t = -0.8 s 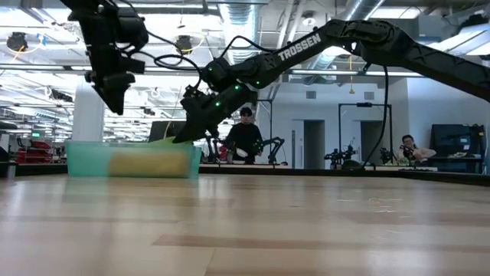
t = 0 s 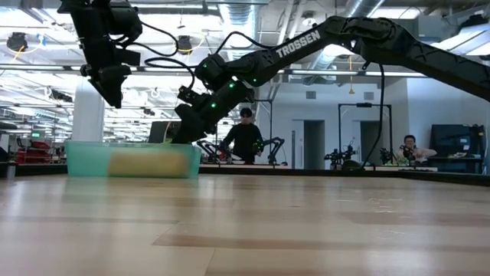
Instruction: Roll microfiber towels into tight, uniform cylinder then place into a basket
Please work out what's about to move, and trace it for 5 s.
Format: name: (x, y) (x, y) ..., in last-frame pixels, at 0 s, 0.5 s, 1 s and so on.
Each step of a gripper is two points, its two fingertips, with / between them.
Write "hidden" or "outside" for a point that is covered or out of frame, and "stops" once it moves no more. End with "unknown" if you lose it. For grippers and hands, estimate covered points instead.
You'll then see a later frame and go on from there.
robot's left gripper: (113, 106)/(118, 108) (112, 108)/(116, 109) (115, 101)/(119, 99) (114, 54)/(117, 45) (112, 42)/(113, 31) (134, 63)/(134, 53) (140, 76)/(136, 67) (128, 54)/(127, 53) (129, 61)/(129, 60) (132, 57)/(132, 57) (132, 67)/(132, 67)
robot's right gripper: (174, 143)/(177, 143) (178, 124)/(186, 127) (217, 88)/(217, 93) (260, 77)/(257, 85) (317, 57)/(313, 63) (377, 9)/(370, 16) (401, 27)/(396, 33) (395, 72)/(391, 76) (394, 83)/(390, 87) (391, 72)/(387, 75) (392, 72)/(388, 75)

